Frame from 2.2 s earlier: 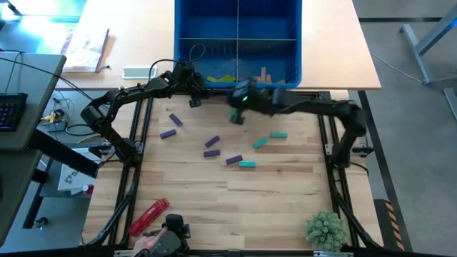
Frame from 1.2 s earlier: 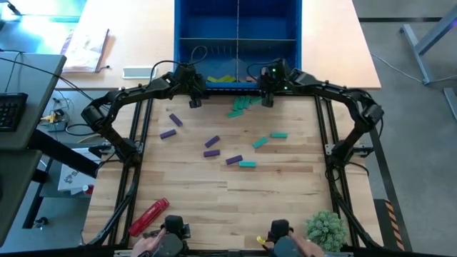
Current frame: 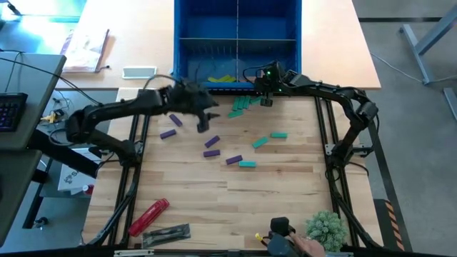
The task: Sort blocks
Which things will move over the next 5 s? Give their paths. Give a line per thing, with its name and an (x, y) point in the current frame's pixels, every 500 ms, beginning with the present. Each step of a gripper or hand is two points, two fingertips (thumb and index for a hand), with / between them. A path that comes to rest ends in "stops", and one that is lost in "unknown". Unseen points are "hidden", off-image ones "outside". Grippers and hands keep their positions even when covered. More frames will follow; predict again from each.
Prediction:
hand on the left: outside outside outside outside outside outside outside outside outside (154, 254)/(148, 250) (162, 241)/(156, 235)
robot's left gripper: (219, 105)/(220, 113) (208, 107)/(212, 109) (202, 99)/(202, 99) (202, 95)/(202, 95) (199, 98)/(199, 98) (203, 98)/(203, 98) (198, 94)/(198, 94) (198, 98)/(198, 98) (197, 117)/(197, 117) (194, 83)/(195, 84) (201, 81)/(203, 86)

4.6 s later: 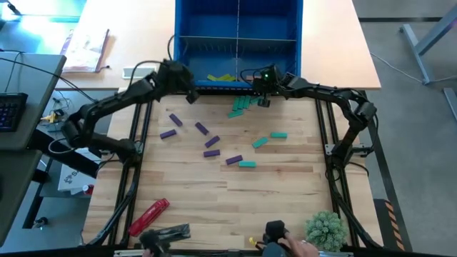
hand on the left: (154, 254)/(148, 250) (164, 238)/(159, 231) (166, 241)/(161, 234) stops
robot's left gripper: (194, 78)/(195, 80) (200, 81)/(202, 86) (200, 85)/(201, 90) (200, 85)/(201, 90) (200, 85)/(202, 90) stops
robot's right gripper: (255, 91)/(256, 87) (254, 92)/(255, 86) (255, 93)/(257, 85) (257, 107)/(258, 99) (219, 137)/(221, 129) (198, 135)/(202, 128) (200, 134)/(204, 128) (202, 126)/(206, 119) (199, 138)/(205, 130) (204, 135)/(212, 128) (210, 135)/(215, 130)

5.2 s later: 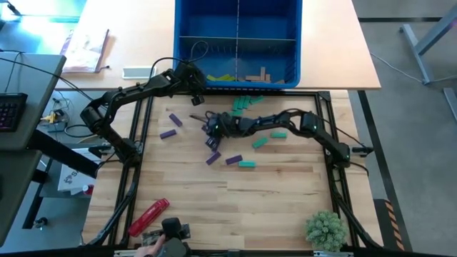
purple block: (208, 131) (228, 95) (256, 49) hidden hidden hidden hidden hidden hidden hidden hidden
purple block: (214, 144) (214, 150) (214, 153) (214, 153) (214, 153) (214, 153) (214, 153) (214, 149) (214, 148) (214, 146) (219, 130)
hand on the right: outside outside (275, 227)/(291, 220) (287, 202)/(307, 186) (286, 202)/(310, 183) outside outside outside outside outside outside
robot's right gripper: (211, 136)/(213, 133) (225, 123)/(226, 120) (254, 43)/(257, 40) (274, 26)/(278, 24) (253, 51)/(260, 40) (222, 132)/(220, 119) (213, 154)/(210, 143) (213, 157)/(209, 147) (216, 154)/(214, 143) (216, 153)/(215, 147) (215, 150)/(215, 146)

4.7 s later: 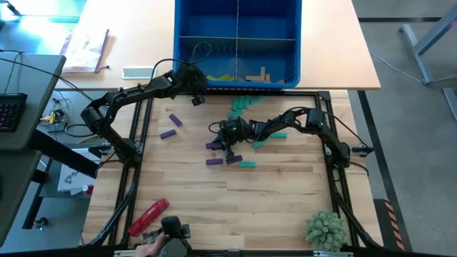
purple block: (214, 145) (222, 119) (231, 94) (239, 68) (256, 24) (264, 6) hidden hidden hidden hidden hidden
hand on the right: outside outside outside (263, 250)/(276, 241) (271, 195)/(285, 187) (273, 175)/(290, 163) (271, 181)/(291, 163) outside outside outside outside
robot's right gripper: (216, 151)/(215, 147) (215, 149)/(214, 146) (217, 139)/(216, 135) (235, 70)/(237, 66) (257, 16)/(260, 13) (261, 14)/(265, 12) (245, 34)/(250, 26) (218, 85)/(217, 74) (212, 145)/(211, 135) (215, 166)/(214, 157) (212, 167)/(213, 155)

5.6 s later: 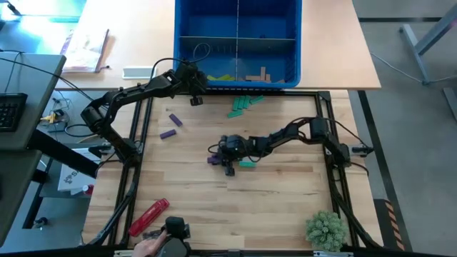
purple block: (215, 160) (239, 99) (263, 38) hidden hidden hidden hidden hidden hidden hidden hidden
purple block: hidden hidden (246, 155) (246, 155) (246, 155) (246, 155) (246, 155) (246, 154) (245, 151) (244, 144) (241, 94)
hand on the right: outside outside (291, 218)/(306, 210) (285, 203)/(302, 187) (275, 209)/(295, 187) (263, 256)/(277, 252) outside outside outside outside outside
robot's right gripper: (216, 162)/(216, 159) (224, 125)/(224, 121) (262, 40)/(265, 36) (267, 6)/(273, 3) (250, 25)/(256, 15) (237, 87)/(236, 74) (237, 153)/(235, 143) (246, 155)/(246, 145) (246, 155)/(246, 145) (245, 149)/(246, 146) (240, 99)/(241, 95)

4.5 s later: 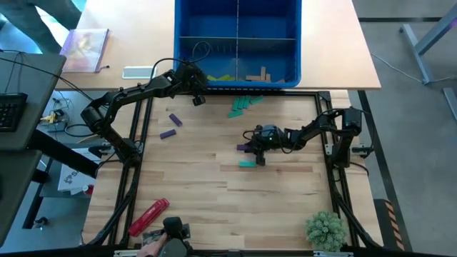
purple block: (244, 147) (241, 98) hidden hidden hidden hidden hidden hidden hidden hidden hidden
hand on the left: (170, 239)/(166, 233) (171, 239)/(166, 233) (171, 238)/(166, 232) (171, 237)/(166, 232) (171, 237)/(166, 232) (171, 237)/(167, 231) (171, 237)/(167, 231) (170, 239)/(165, 232) (164, 254)/(159, 248) outside outside
hand on the right: outside outside outside (271, 186)/(293, 164) (263, 230)/(283, 212) (261, 246)/(275, 232) (265, 238)/(279, 224) (267, 233)/(281, 220) (266, 237)/(279, 227) stops
robot's left gripper: (203, 80)/(205, 86) (203, 80)/(205, 86) (204, 81)/(206, 86) (204, 80)/(206, 86) (204, 80)/(206, 86) (204, 80)/(206, 86) (204, 80)/(206, 85) (204, 80)/(206, 85) (202, 77)/(204, 84) (181, 112)/(184, 119) (178, 118)/(178, 124)
robot's right gripper: (246, 150)/(246, 146) (240, 106)/(240, 101) (253, 21)/(255, 17) (255, 20)/(263, 15) (246, 60)/(248, 48) (248, 98)/(248, 86) (250, 91)/(252, 80) (253, 91)/(255, 81) (254, 89)/(255, 87) stops

